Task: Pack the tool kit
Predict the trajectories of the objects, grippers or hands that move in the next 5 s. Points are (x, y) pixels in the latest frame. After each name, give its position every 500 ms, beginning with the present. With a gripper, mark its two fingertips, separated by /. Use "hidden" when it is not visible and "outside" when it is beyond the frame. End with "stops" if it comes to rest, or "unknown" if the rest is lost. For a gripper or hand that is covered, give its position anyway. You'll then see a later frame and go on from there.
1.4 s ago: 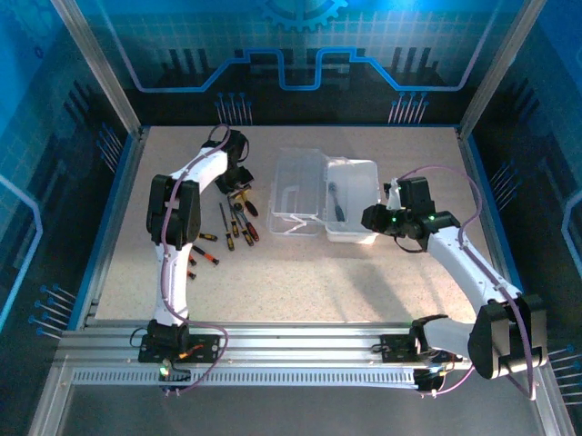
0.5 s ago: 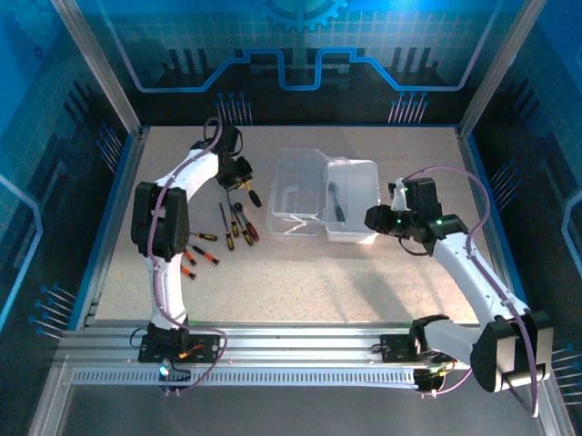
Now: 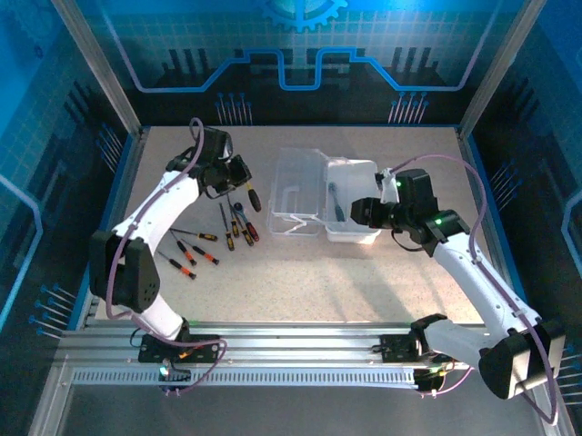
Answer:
black-handled ratchet wrench: (251, 190) (266, 191) (280, 193) (293, 194) (297, 190) (313, 183) (376, 182) (360, 199) (356, 199) (351, 200) (345, 206)
robot's left gripper: (245, 178)/(247, 177) (270, 176)/(272, 176) (288, 183)/(289, 182) (290, 183)/(291, 182) (291, 180)/(293, 179) (262, 172)/(279, 155) (241, 196)/(257, 174) (241, 200)/(256, 177) stops
robot's right gripper: (352, 209)/(364, 210) (314, 206)/(329, 204) (287, 201)/(304, 200) (289, 200)/(305, 199) (292, 199)/(296, 199) (312, 192)/(316, 193) (372, 190)/(375, 191) (356, 206)/(359, 208) (349, 208)/(352, 209) stops

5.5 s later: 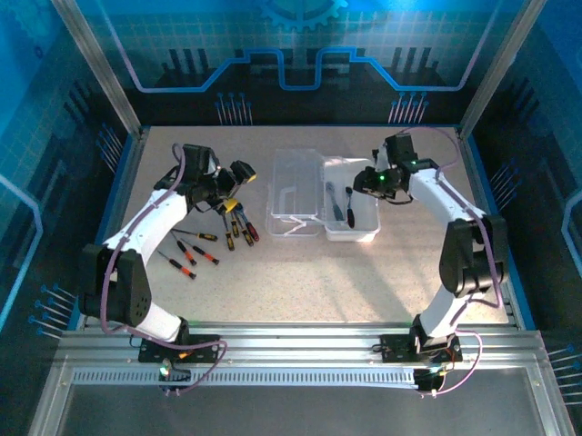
robot's left gripper: (236, 200)/(253, 177) (230, 205)/(243, 195) (242, 217)/(251, 213) (238, 219)/(246, 216) (242, 213)/(250, 210) (241, 215)/(249, 212) (239, 217)/(246, 215) (238, 217)/(246, 215) (240, 221)/(245, 220) (245, 219)/(246, 219) (249, 218)/(250, 217)
robot's right gripper: (356, 188)/(363, 191) (368, 194)/(374, 196) (365, 209)/(371, 212) (367, 212)/(373, 214) (367, 211)/(373, 214) (368, 213)/(375, 216) stops

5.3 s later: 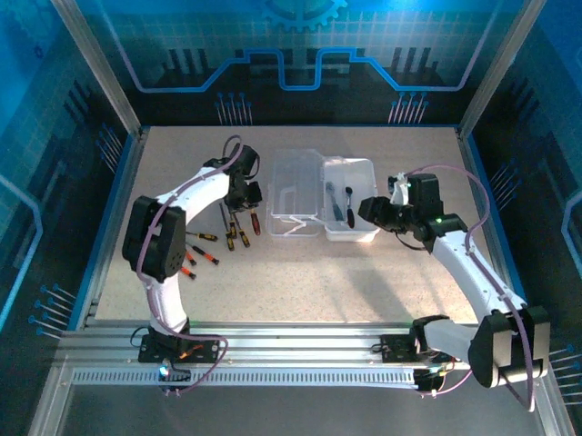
red-handled ratchet wrench: (253, 214) (251, 194) (269, 189) (281, 185) (294, 184) (340, 181) (367, 189) (363, 198) (359, 199) (357, 202) (360, 206)
robot's left gripper: (251, 207)/(252, 206) (248, 185)/(249, 184) (269, 179)/(270, 179) (278, 178)/(279, 177) (247, 174)/(268, 159) (221, 205)/(241, 183) (232, 207)/(249, 184) (239, 205)/(258, 184) stops
robot's right gripper: (359, 209)/(367, 213) (309, 204)/(322, 204) (277, 202)/(292, 201) (276, 200)/(283, 200) (288, 203)/(290, 203) (331, 193)/(334, 194) (368, 202)/(372, 203) (358, 213)/(361, 214) (354, 212)/(357, 213) (353, 211)/(358, 213) (354, 203)/(361, 206)

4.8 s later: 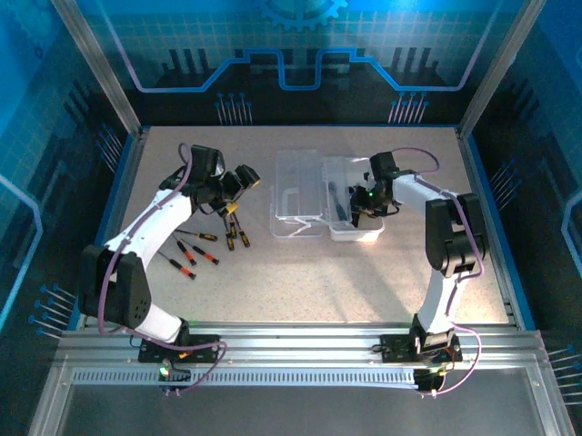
file with yellow-black handle: (195, 233) (195, 233) (195, 233) (195, 233) (195, 233) (198, 229) (201, 224) (202, 223) (202, 223) (202, 223) (206, 203)
robot's left gripper: (237, 203)/(256, 182) (236, 202)/(255, 181) (235, 205)/(253, 189) (225, 223)/(235, 218) (205, 238)/(214, 228) (204, 241)/(212, 231) (208, 233)/(211, 230) (211, 230)/(213, 229) (207, 235)/(215, 228) (207, 232)/(211, 228) (206, 222)/(208, 220)
robot's right gripper: (352, 210)/(359, 212) (362, 196)/(368, 198) (372, 198)/(378, 200) (361, 216)/(366, 218) (356, 213)/(363, 216) (356, 216)/(364, 219) (358, 215)/(365, 218) (359, 215)/(367, 218) (359, 215)/(367, 218) (359, 213)/(367, 217) (349, 211)/(360, 215)

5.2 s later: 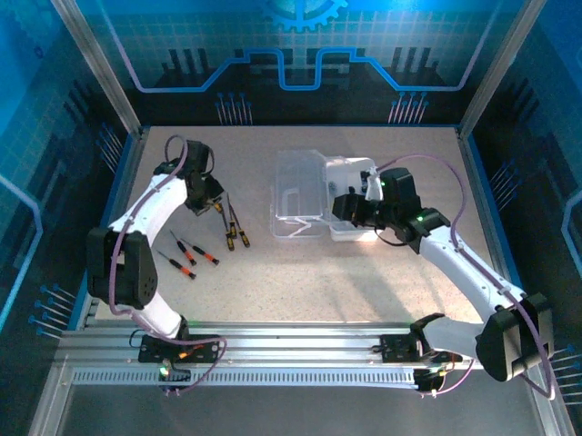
file with yellow-black handle: (208, 195) (274, 175) (284, 175) (294, 174) (305, 176) (323, 187) (327, 192) (316, 191) (310, 193) stops
robot's left gripper: (213, 203)/(215, 202) (278, 185)/(279, 184) (299, 189)/(301, 188) (301, 188)/(303, 187) (292, 191)/(308, 179) (242, 190)/(259, 173) (241, 195)/(257, 178) (239, 197)/(256, 179) (238, 198)/(255, 181) (224, 216)/(240, 206) (220, 248)/(234, 241)
robot's right gripper: (333, 206)/(346, 209) (300, 200)/(313, 201) (298, 199)/(309, 200) (301, 196)/(305, 197) (312, 197)/(315, 198) (340, 201)/(343, 202) (331, 209)/(333, 210) (322, 206)/(327, 208) (321, 203)/(328, 206) (336, 191)/(343, 193) (335, 202)/(342, 204)

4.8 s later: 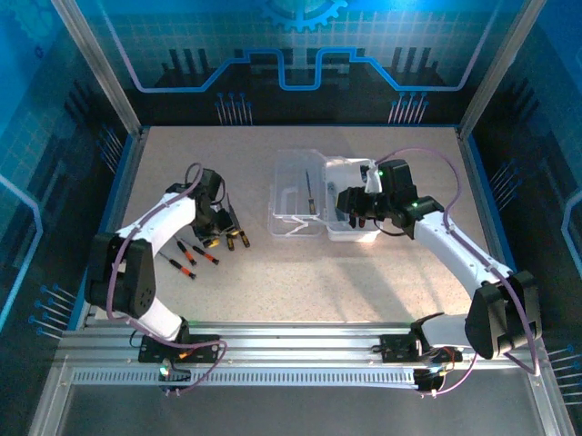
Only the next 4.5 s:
file with yellow-black handle: (226, 228) (226, 228) (226, 228) (226, 228) (224, 228) (222, 227) (229, 207) (255, 178) (295, 175) (305, 176)
robot's left gripper: (218, 241)/(233, 233) (222, 251)/(234, 246) (222, 248)/(234, 244) (223, 235)/(235, 231) (220, 236)/(230, 233) (222, 237)/(226, 236) (220, 216)/(224, 215) (270, 180)/(274, 179) (304, 189)/(306, 187) (307, 191)/(309, 190)
robot's right gripper: (337, 201)/(344, 203) (335, 205)/(345, 208) (335, 204)/(345, 207) (336, 203)/(346, 206) (336, 203)/(346, 206) (337, 203)/(346, 206) (336, 203)/(346, 206) (313, 206)/(323, 206) (304, 204)/(314, 205) (305, 199)/(311, 200)

